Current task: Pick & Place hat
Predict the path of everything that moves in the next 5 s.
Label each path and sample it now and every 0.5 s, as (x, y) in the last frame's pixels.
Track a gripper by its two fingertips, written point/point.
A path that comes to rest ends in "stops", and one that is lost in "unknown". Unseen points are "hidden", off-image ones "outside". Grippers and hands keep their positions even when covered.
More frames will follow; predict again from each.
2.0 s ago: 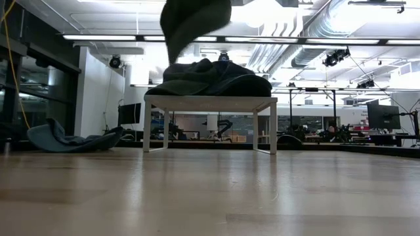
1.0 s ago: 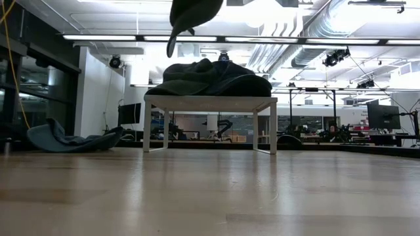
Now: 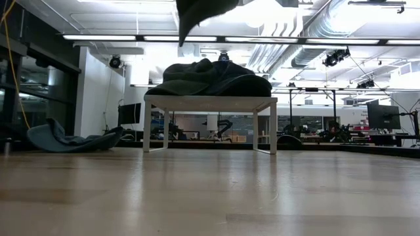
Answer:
dark green baseball cap: (203, 6) (200, 4) (190, 3) (183, 3) (180, 3) (176, 14) (171, 25) (180, 43) (184, 56) (186, 65) (187, 66)
robot's left gripper: outside outside outside outside outside outside (167, 6)/(167, 6) (176, 25)/(176, 25) (182, 38)/(182, 38) (185, 49)/(185, 49) (189, 56)/(190, 56)

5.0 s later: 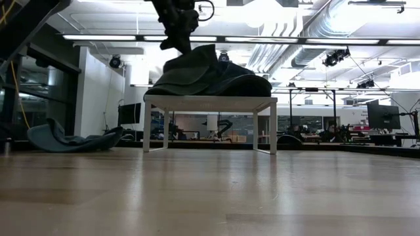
robot's left gripper: (189, 56)/(190, 56) (188, 52)/(192, 47) (174, 34)/(180, 30) (152, 19)/(157, 15) (131, 22)/(136, 18) (97, 74)/(107, 71) (61, 95)/(76, 96) (43, 113)/(61, 116) (38, 116)/(57, 119) (40, 123)/(59, 127) (39, 127)/(58, 130)
robot's right gripper: outside outside outside outside outside outside outside/(241, 7) outside/(237, 5) stops

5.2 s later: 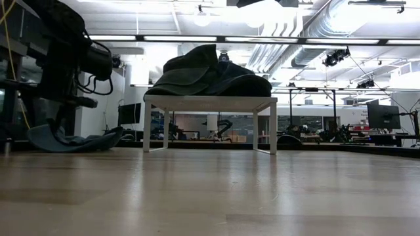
blue-grey baseball cap: (75, 139) (77, 139) (80, 129) (85, 109) hidden hidden hidden hidden hidden hidden hidden
robot's left gripper: (39, 128)/(58, 131) (35, 136)/(48, 138) (53, 131)/(54, 131) (65, 81)/(65, 81) (92, 8)/(92, 8) outside outside outside outside outside outside
robot's right gripper: outside/(236, 6) outside/(235, 5) outside/(236, 6) outside/(236, 6) outside/(236, 6) outside outside outside outside outside outside

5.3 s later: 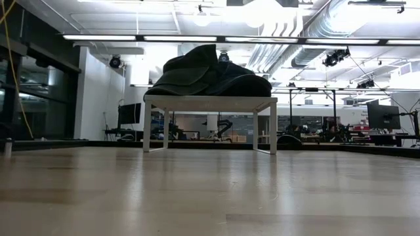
blue-grey baseball cap: hidden hidden hidden hidden hidden hidden (231, 30) (229, 47) (230, 53) stops
robot's left gripper: outside outside outside outside outside outside outside (171, 9)/(173, 7) stops
robot's right gripper: outside outside outside outside outside outside (236, 6)/(236, 6) (232, 26)/(232, 26) (237, 39)/(237, 39) (232, 49)/(234, 50) (226, 44)/(230, 46)

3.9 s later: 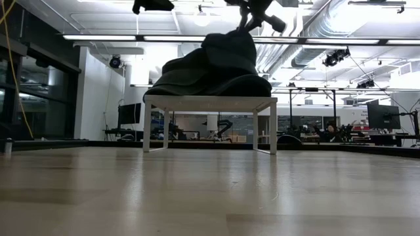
robot's left gripper: (171, 9)/(173, 7) (172, 9)/(173, 7) (172, 9)/(173, 7) (171, 9)/(173, 7) (171, 9)/(173, 7) (171, 9)/(173, 7) (171, 9)/(173, 7) (171, 9)/(173, 7) (172, 12)/(173, 8) outside (154, 6)/(152, 0)
robot's right gripper: (237, 37)/(237, 37) (233, 49)/(234, 49) (226, 44)/(230, 46) (221, 40)/(230, 45) (218, 40)/(228, 46) (217, 37)/(226, 44) (225, 25)/(234, 32) (232, 6)/(240, 14) outside outside/(199, 11) outside/(277, 3)

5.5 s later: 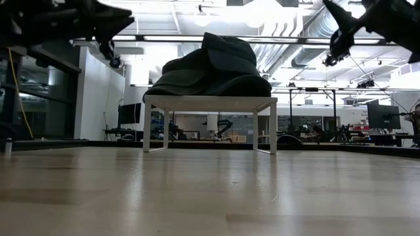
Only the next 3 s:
robot's left gripper: (137, 16)/(135, 11) (126, 29)/(124, 24) (125, 38)/(123, 33) (123, 36)/(121, 31) (120, 41)/(118, 37) (122, 48)/(120, 44) (117, 28)/(114, 25)
robot's right gripper: outside outside outside/(339, 3) outside/(333, 17) (340, 31)/(327, 46) (328, 56)/(321, 69) (336, 48)/(324, 60)

